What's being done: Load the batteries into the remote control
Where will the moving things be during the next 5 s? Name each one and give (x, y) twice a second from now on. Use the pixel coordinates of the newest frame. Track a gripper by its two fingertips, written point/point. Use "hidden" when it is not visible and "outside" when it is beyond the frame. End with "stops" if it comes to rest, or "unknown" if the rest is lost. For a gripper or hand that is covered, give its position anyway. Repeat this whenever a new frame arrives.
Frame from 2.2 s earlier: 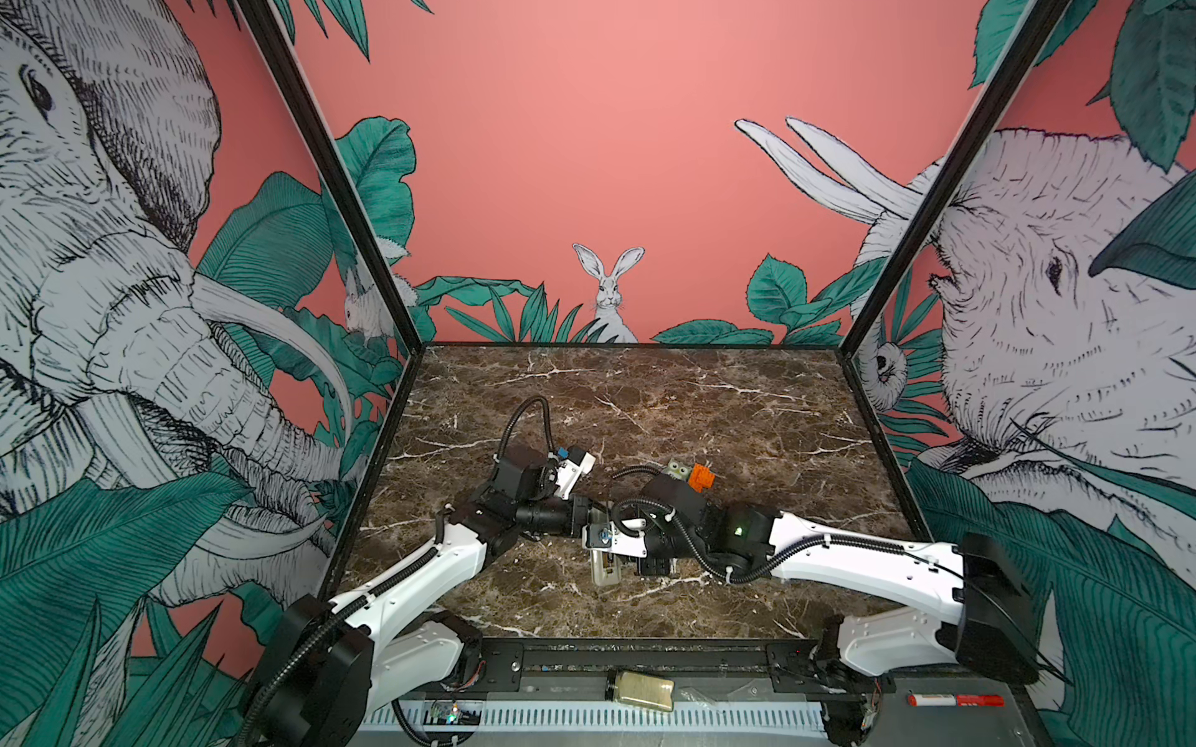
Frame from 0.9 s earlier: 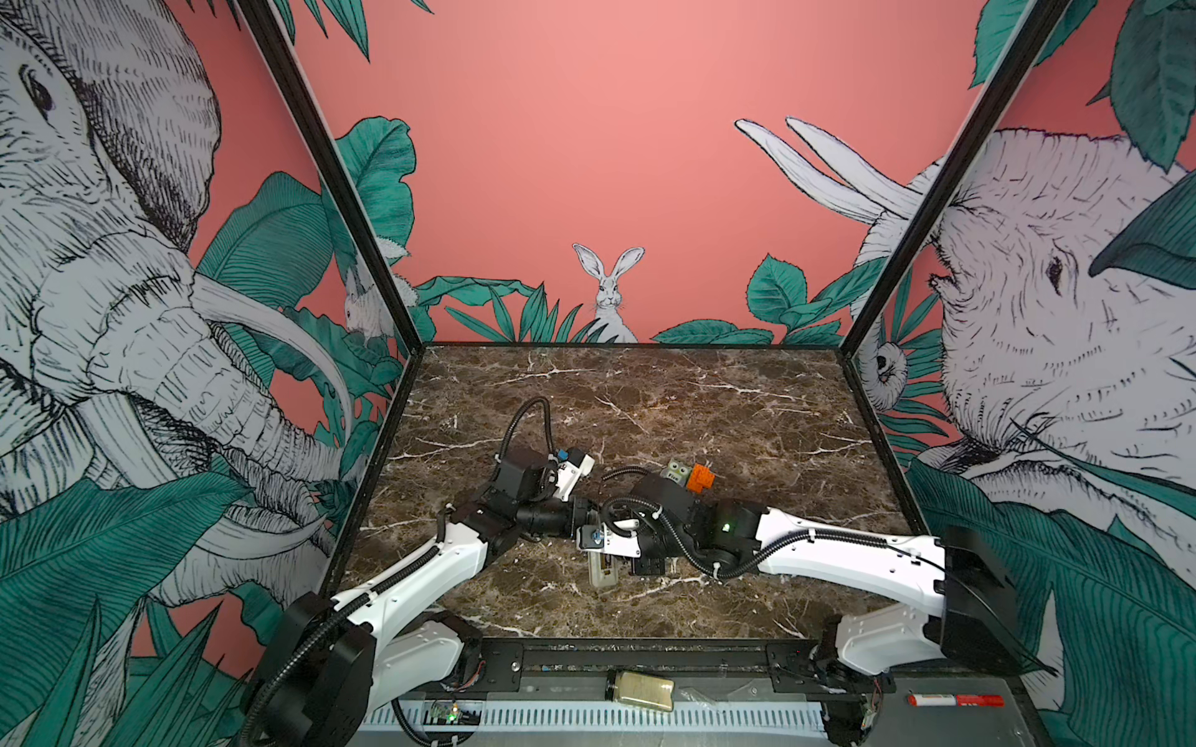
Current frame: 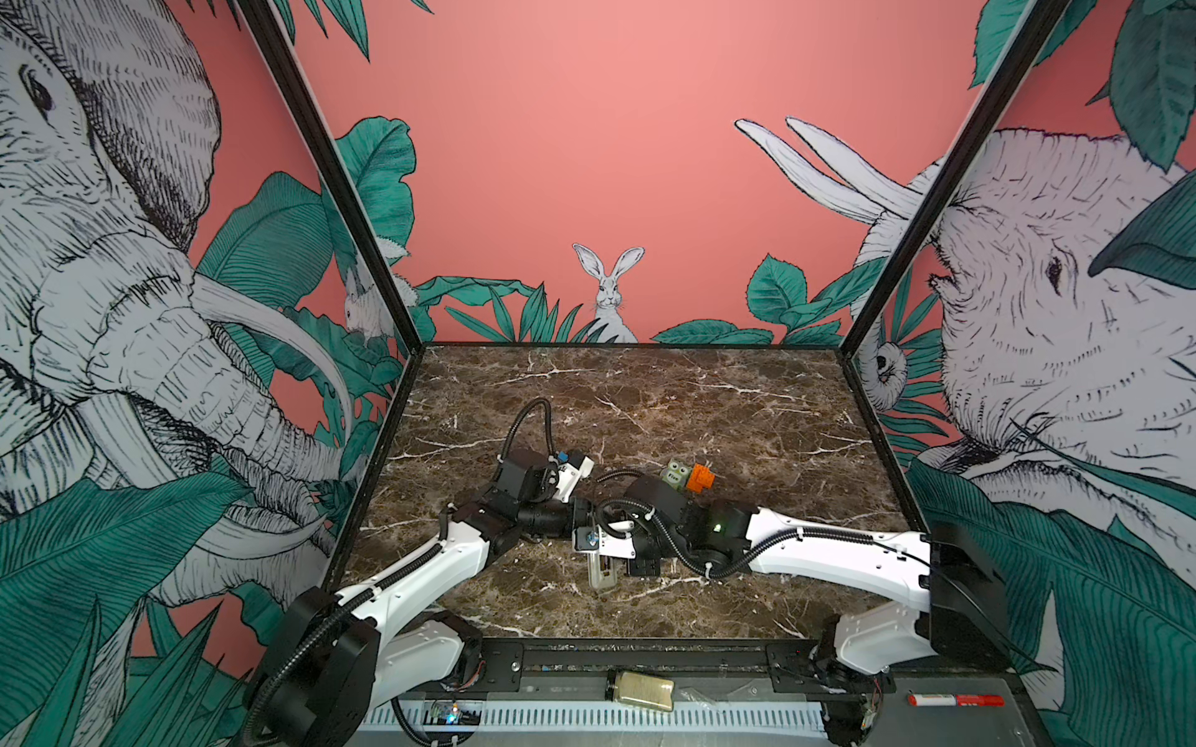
beige remote control: (600, 549) (600, 549) (601, 546) (601, 542) (599, 537) (588, 528) (577, 527) stops
small dark battery: (605, 562) (605, 562) (606, 558) (607, 554) (605, 549) (595, 539) (584, 536) stops
left gripper: (607, 517)/(605, 525) (607, 517)/(605, 525) (609, 515)/(607, 522) (611, 512)/(609, 519) (610, 507)/(608, 515) (596, 497)/(594, 506) (579, 498)/(579, 506) stops
right gripper: (609, 562)/(609, 555) (609, 562)/(609, 555) (617, 563)/(617, 555) (624, 563)/(625, 556) (631, 563)/(633, 555) (633, 560)/(636, 553) (627, 563)/(631, 557) (614, 551)/(617, 545) (610, 552)/(614, 546) (614, 558)/(618, 552) (623, 566)/(627, 561)

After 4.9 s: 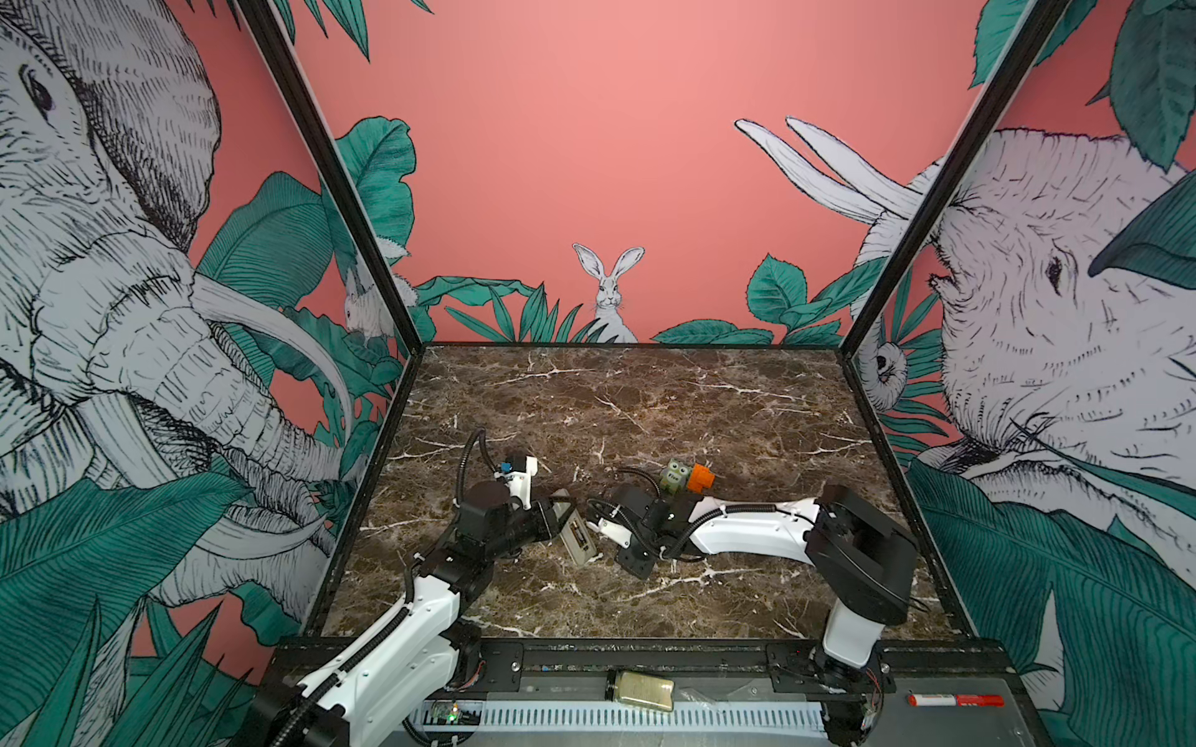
right gripper: (620, 564)/(624, 558) (634, 576)/(638, 571) (640, 577)/(644, 572) (647, 562)/(651, 555) (655, 569)/(660, 562) (662, 581)/(671, 575) (667, 596)/(678, 588) (667, 594)/(678, 586) (663, 590)/(676, 583) (660, 587)/(675, 583) (654, 579)/(670, 578)

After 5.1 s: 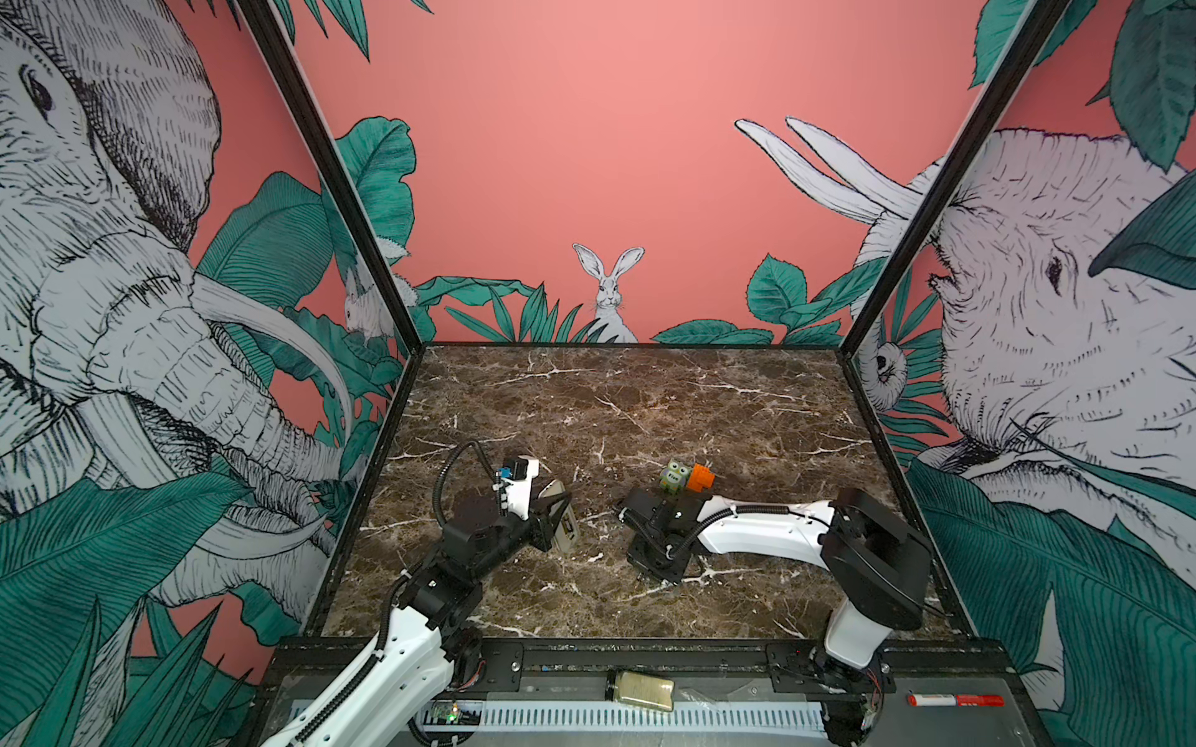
beige remote control: (561, 515) (564, 515) (572, 523) (573, 529) (574, 530) (577, 529) (582, 524) stops
small dark battery: (568, 527) (572, 527) (579, 534) (579, 540) (581, 542) (583, 539) (589, 533) stops
right gripper: (652, 577)/(669, 577) (641, 562)/(663, 568) (650, 566)/(671, 568) (657, 571)/(675, 567) (660, 570)/(675, 562) (663, 567)/(678, 561) (671, 573)/(686, 568) (674, 581)/(689, 574) stops

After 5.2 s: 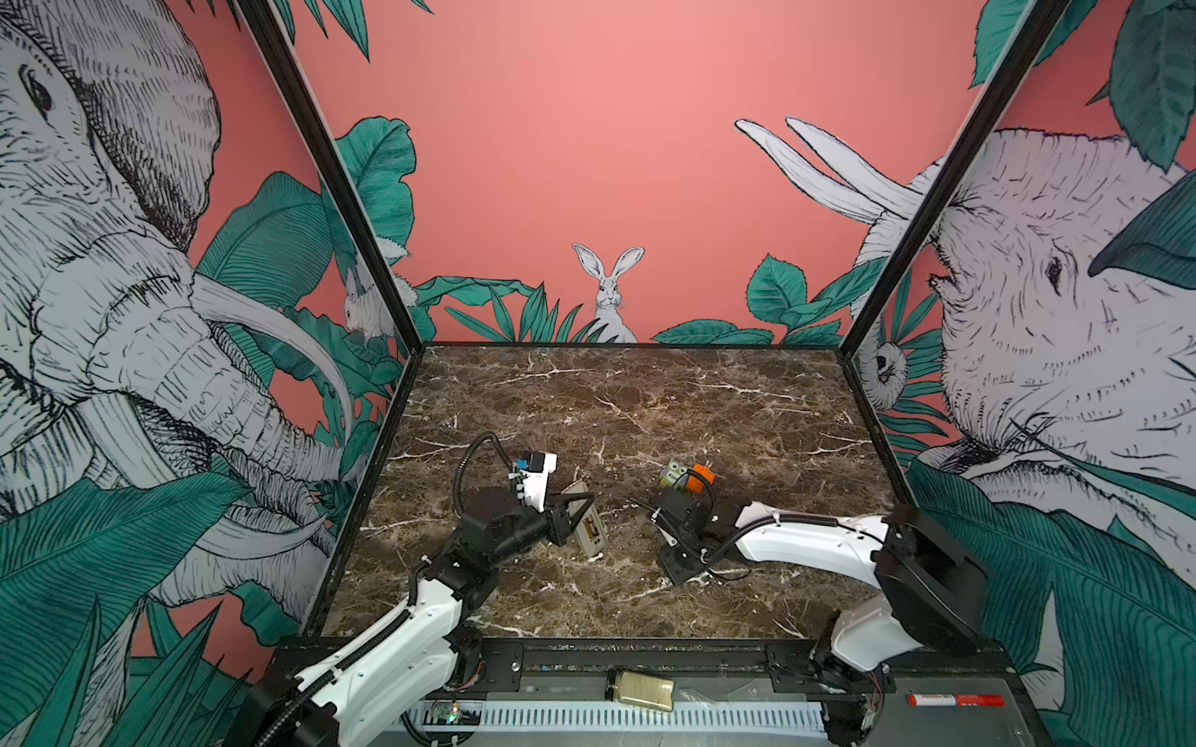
right gripper: (678, 585)/(688, 579) (664, 551)/(669, 545) (642, 530)/(646, 524) (623, 527)/(627, 521) (611, 527)/(615, 521) stops

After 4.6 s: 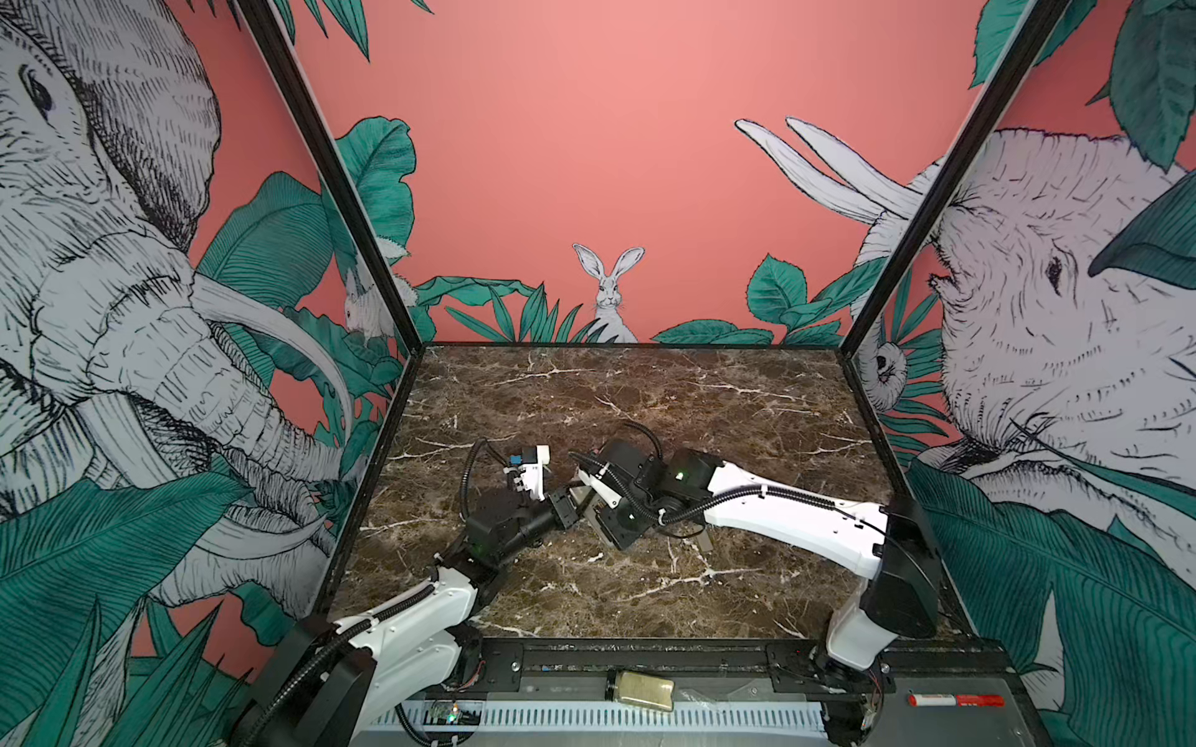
left gripper: (596, 484)/(596, 491) (597, 484)/(597, 491) (601, 485)/(601, 493) (604, 490)/(603, 498) (608, 495)/(606, 503) stops
right gripper: (602, 527)/(605, 521) (602, 525)/(606, 520) (606, 524)/(609, 519) (613, 537)/(617, 530) (620, 550)/(624, 543) (615, 564)/(617, 557) stops

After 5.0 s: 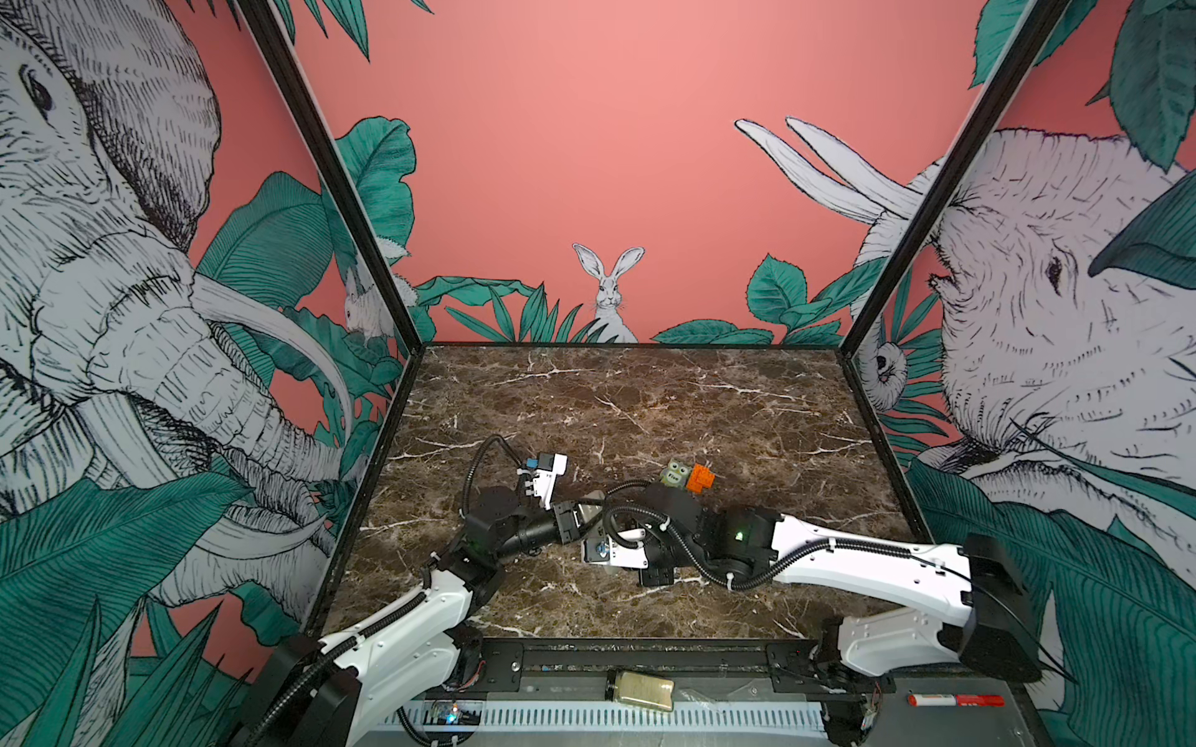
right gripper: (619, 566)/(619, 558) (613, 558)/(613, 551) (610, 556)/(610, 548) (615, 555)/(615, 547) (635, 551)/(639, 543) (657, 541)/(661, 534) (676, 539)/(681, 533) (693, 548)/(701, 542) (699, 555)/(709, 550) stops

